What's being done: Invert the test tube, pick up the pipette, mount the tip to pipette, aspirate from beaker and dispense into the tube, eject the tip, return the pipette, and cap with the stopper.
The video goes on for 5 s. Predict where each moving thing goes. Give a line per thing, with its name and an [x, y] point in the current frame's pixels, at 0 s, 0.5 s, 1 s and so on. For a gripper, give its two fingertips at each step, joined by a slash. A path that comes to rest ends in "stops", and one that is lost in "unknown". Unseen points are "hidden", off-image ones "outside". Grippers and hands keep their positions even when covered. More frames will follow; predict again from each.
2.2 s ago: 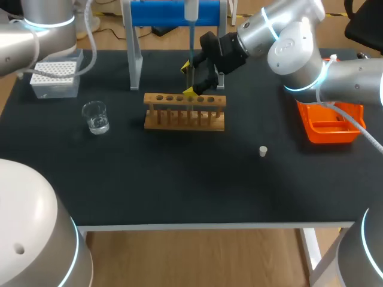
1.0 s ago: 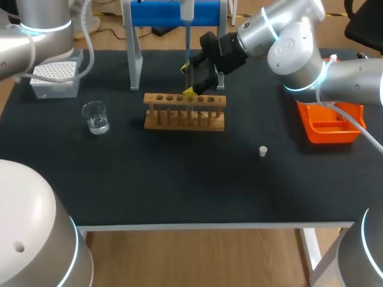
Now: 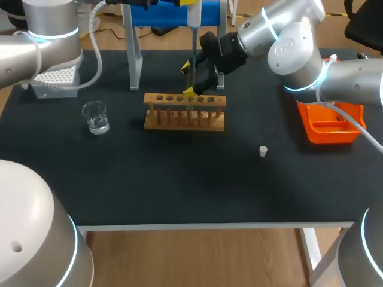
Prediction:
white pipette with blue tip: [194, 11] [190, 13] [188, 13] [189, 17] [189, 22] [189, 24] [190, 26] [190, 30] stops
robot's left gripper: outside outside outside outside/[192, 1] [194, 0]/[193, 6] [194, 3]/[193, 9] [195, 5]/[194, 11] [195, 9]/[194, 14] [195, 11]/[194, 16] stops

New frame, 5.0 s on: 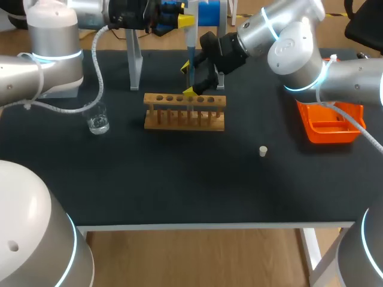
robot's right gripper: [183, 94]/[181, 74] [183, 94]/[181, 74] [183, 94]/[181, 74] [186, 91]/[184, 71] [196, 87]/[195, 66] [205, 77]/[205, 56] [222, 51]/[224, 28] [236, 17]/outside outside outside outside

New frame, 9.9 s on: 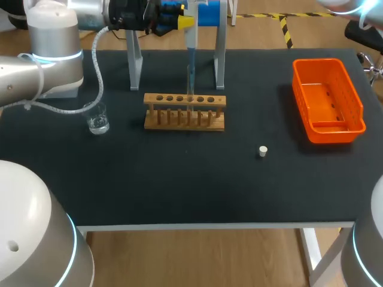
robot's right gripper: outside outside outside outside outside [219, 24]/[224, 1] [220, 61]/[225, 37] [215, 82]/[214, 57] [206, 87]/[202, 64] [196, 88]/[193, 67] [188, 98]/[187, 77]

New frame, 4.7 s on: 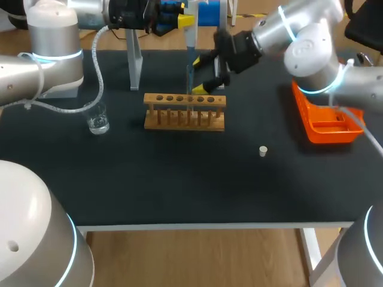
white pipette with blue tip: [191, 32] [191, 32] [192, 32] [192, 32] [192, 32] [193, 29] [193, 26] [192, 22] [193, 17] [191, 12] [189, 7]
robot's left gripper: [196, 12]/[195, 17] [196, 12]/[194, 17] [196, 12]/[194, 17] [196, 12]/[194, 17] [196, 11]/[195, 17] [198, 8]/[197, 13] [198, 5]/[197, 10] [197, 1]/[196, 7] outside/[197, 2] outside outside
robot's right gripper: [192, 91]/[190, 71] [187, 98]/[186, 78] [187, 101]/[186, 81] stops

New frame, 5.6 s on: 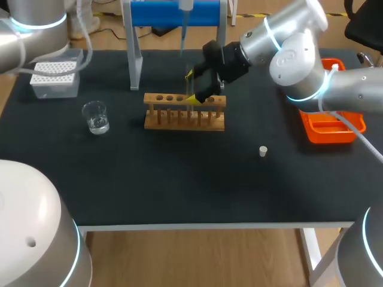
white pipette with blue tip: [187, 1] [167, 27] [182, 69] [188, 83] [189, 83] stops
robot's left gripper: outside [173, 3]/[172, 10] [189, 48]/[188, 56] [192, 62]/[192, 70] [194, 61]/[196, 68] stops
robot's right gripper: [186, 102]/[185, 82] [186, 102]/[185, 82] [186, 102]/[185, 82] [186, 102]/[185, 82] [186, 102]/[185, 82] [186, 102]/[185, 82] [188, 101]/[187, 80] [214, 101]/[211, 79] [242, 105]/[236, 78] [246, 107]/[238, 81] [226, 104]/[218, 77]

